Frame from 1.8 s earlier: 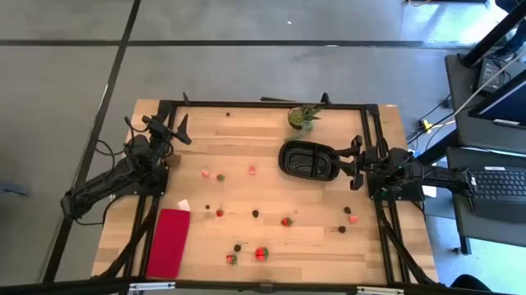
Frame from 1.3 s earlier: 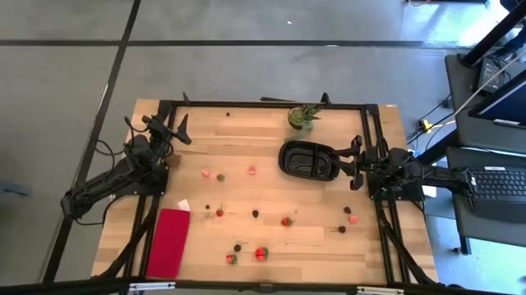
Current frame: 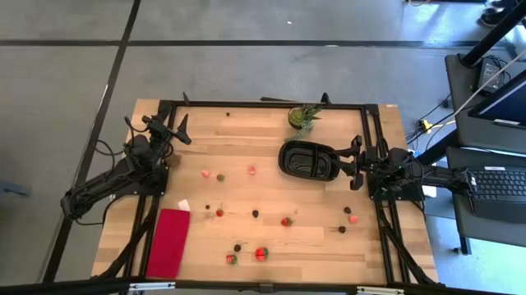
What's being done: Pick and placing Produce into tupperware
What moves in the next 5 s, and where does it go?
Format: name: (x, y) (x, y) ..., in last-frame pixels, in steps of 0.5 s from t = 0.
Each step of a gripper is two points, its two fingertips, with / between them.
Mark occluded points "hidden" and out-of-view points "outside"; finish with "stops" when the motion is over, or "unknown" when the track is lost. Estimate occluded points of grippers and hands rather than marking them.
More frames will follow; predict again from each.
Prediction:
robot's right gripper: (332, 160)/(333, 152) (332, 160)/(333, 152) (337, 156)/(337, 147) (337, 156)/(337, 147) (335, 157)/(335, 149) (327, 153)/(327, 145) (320, 161)/(320, 147) (316, 163)/(319, 150) (331, 184)/(342, 175) (335, 204)/(346, 191) (342, 217)/(353, 204)

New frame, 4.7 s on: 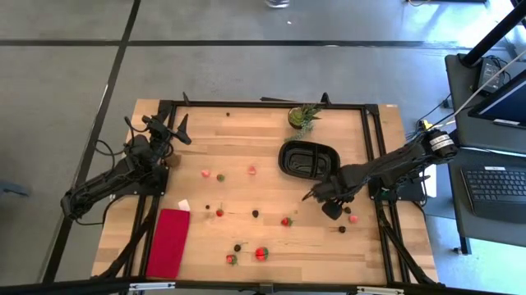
robot's right gripper: (338, 209)/(349, 196) (339, 220)/(350, 208) (341, 221)/(350, 211) (344, 218)/(349, 213) (344, 217)/(347, 213) (314, 203)/(316, 198) (314, 174)/(316, 169) (298, 159)/(300, 154) (298, 162)/(300, 157) (301, 165)/(305, 155) (330, 183)/(338, 174)

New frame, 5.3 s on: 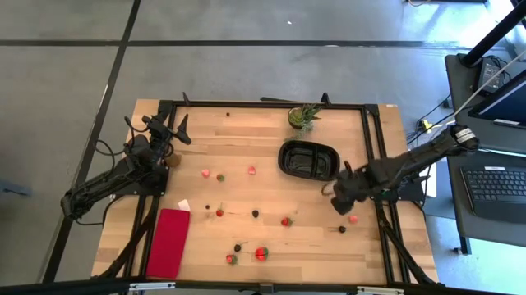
pink strawberry: (353, 219) hidden hidden hidden hidden hidden hidden hidden hidden hidden (322, 173)
robot's right gripper: (344, 206)/(353, 199) (348, 219)/(357, 213) (349, 222)/(359, 215) (348, 223)/(357, 217) (349, 223)/(355, 218) (352, 214)/(356, 211) (330, 188)/(334, 185) (328, 164)/(332, 162) (327, 163)/(332, 160) (321, 167)/(330, 161) (323, 204)/(331, 198)

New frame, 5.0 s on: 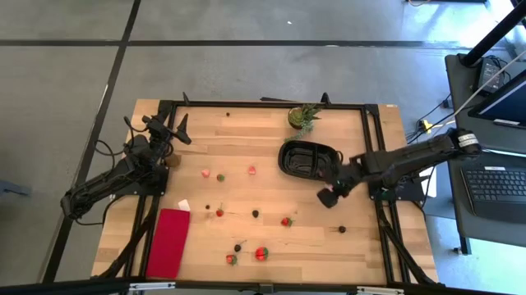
robot's right gripper: (323, 204)/(331, 198) (334, 223)/(344, 219) (338, 232)/(350, 229) (339, 231)/(350, 226) (337, 230)/(348, 225) (339, 229)/(345, 226) (331, 218)/(336, 215) (305, 185)/(309, 180) (298, 165)/(302, 161) (298, 166)/(302, 161) (290, 170)/(296, 162)

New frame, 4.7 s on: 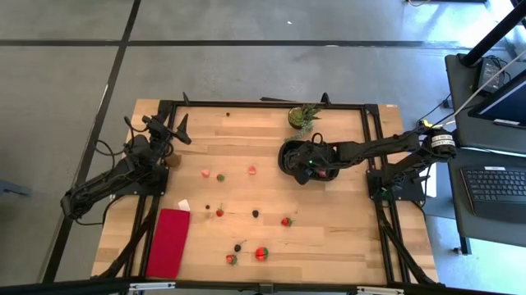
red strawberry: (287, 221) (287, 221) (287, 221) (287, 221) (287, 221) (287, 221) (287, 221) (287, 219) (287, 215) (288, 204) (295, 166)
robot's right gripper: (297, 166)/(303, 160) (285, 181)/(287, 171) (286, 208)/(285, 196) (281, 223)/(279, 211) (281, 229)/(279, 212) (285, 226)/(284, 209) (286, 229)/(284, 212) (285, 228)/(284, 213) (284, 223)/(284, 216) (284, 212)/(284, 205) (292, 167)/(295, 161)

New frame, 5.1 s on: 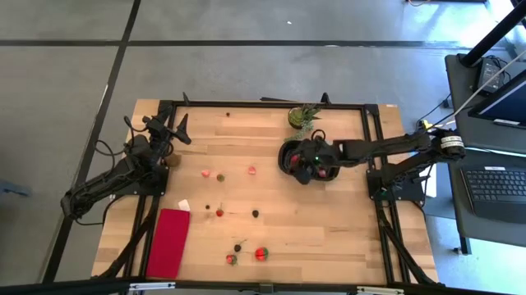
robot's right gripper: (293, 163)/(297, 157) (295, 164)/(299, 158) (293, 165)/(299, 156) (272, 157)/(277, 146) (255, 164)/(258, 154) (246, 174)/(247, 163) (249, 175)/(251, 164) (250, 175)/(252, 164) (248, 174)/(250, 164) (250, 175)/(251, 167) (259, 171)/(260, 166)

